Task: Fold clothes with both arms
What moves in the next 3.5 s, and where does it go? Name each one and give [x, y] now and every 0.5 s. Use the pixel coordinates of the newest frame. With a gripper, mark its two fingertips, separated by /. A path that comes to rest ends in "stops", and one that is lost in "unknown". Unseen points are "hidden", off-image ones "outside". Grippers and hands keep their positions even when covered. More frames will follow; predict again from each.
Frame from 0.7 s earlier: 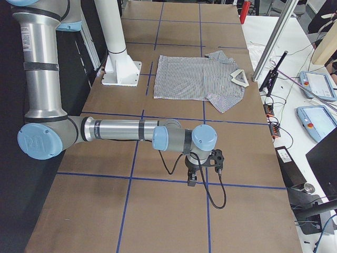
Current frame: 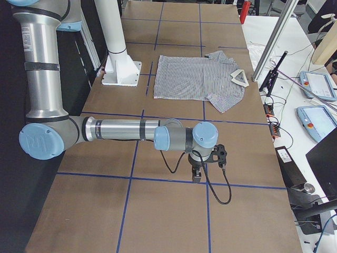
right gripper: [196, 183]/[197, 181] [215, 157]/[217, 155] [226, 132]/[228, 131] [226, 121]/[229, 121] [224, 117]/[227, 117] [222, 115]/[226, 115] [221, 113]/[224, 112] [222, 108]/[223, 107]

